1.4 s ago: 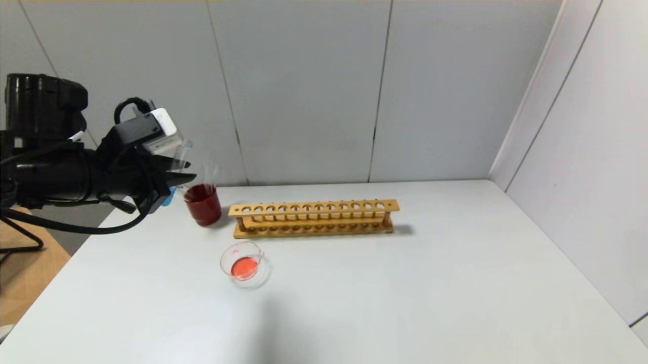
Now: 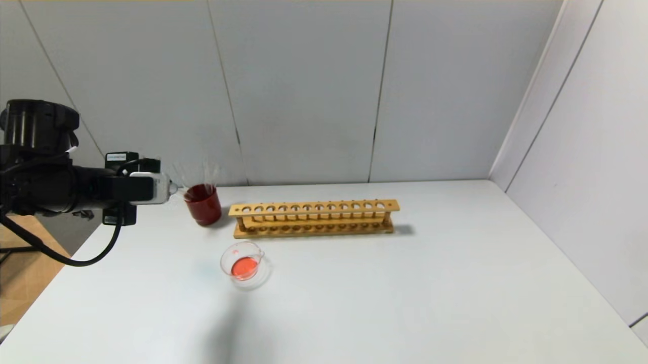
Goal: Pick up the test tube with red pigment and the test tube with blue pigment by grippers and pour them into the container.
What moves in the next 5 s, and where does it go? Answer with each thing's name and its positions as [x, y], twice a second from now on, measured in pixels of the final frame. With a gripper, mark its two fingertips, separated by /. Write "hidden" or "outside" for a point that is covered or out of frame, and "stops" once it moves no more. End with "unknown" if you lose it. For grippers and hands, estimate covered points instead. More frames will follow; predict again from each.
glass test tube with blue pigment: [158, 183] [170, 190] [181, 196] [192, 202] [198, 206] [205, 210] [211, 213] stops
robot's left gripper: [163, 184]/[163, 192] [179, 196]/[179, 205] [193, 195]/[192, 203] [197, 204]/[195, 212] [202, 208]/[200, 215] [202, 211]/[200, 218] [211, 214]/[209, 220] [212, 217]/[209, 223] [213, 215]/[210, 222] [215, 208]/[211, 214] [213, 207]/[210, 213]

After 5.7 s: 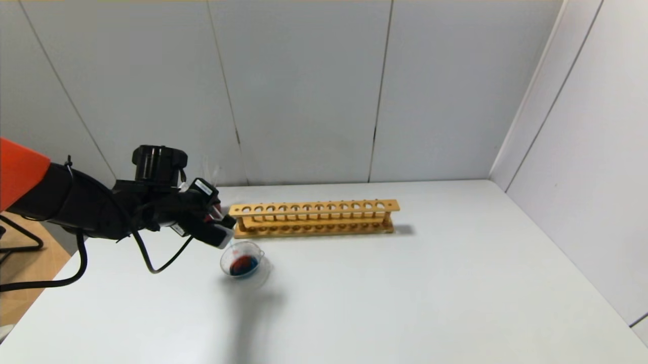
glass test tube with blue pigment: [213, 209] [210, 201] [207, 191] [206, 186] [205, 182] [205, 178] [205, 178] [208, 178] [216, 178] stops
robot's left gripper: [214, 203]/[210, 209] [214, 195]/[210, 200] [215, 186]/[210, 191] [214, 181]/[210, 186] [214, 178]/[209, 183] [214, 177]/[209, 181] [213, 177]/[208, 181] [214, 176]/[208, 181] [226, 179]/[221, 183] stops

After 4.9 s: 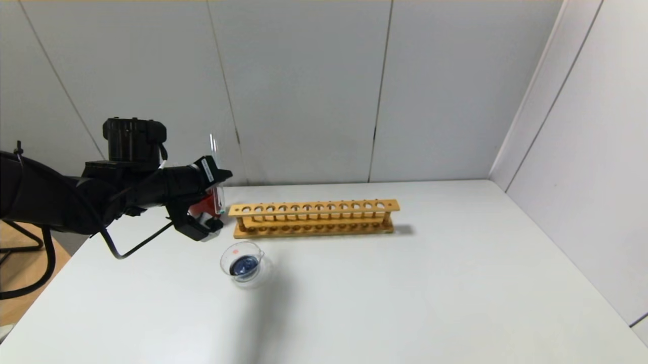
glass test tube with blue pigment: [218, 175] [218, 176] [214, 177] [206, 185] [189, 145] [173, 137] [164, 135] [178, 149] [186, 162] [189, 177] [191, 191]
robot's left gripper: [226, 175]/[221, 178] [227, 176]/[222, 180] [227, 178]/[222, 182] [207, 184]/[205, 191] [188, 135]/[192, 142] [173, 126]/[180, 128] [166, 128]/[173, 128] [182, 142]/[188, 142] [187, 152]/[193, 152] [186, 156]/[199, 157] [167, 138]/[204, 141]

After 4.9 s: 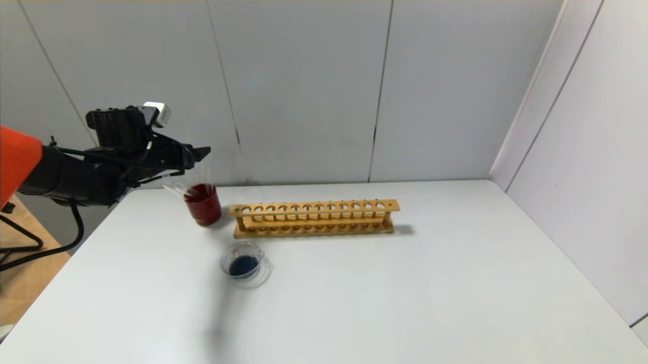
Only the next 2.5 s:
robot's left gripper: [171, 143]/[205, 146] [117, 105]/[168, 111] outside/[72, 158] outside outside outside

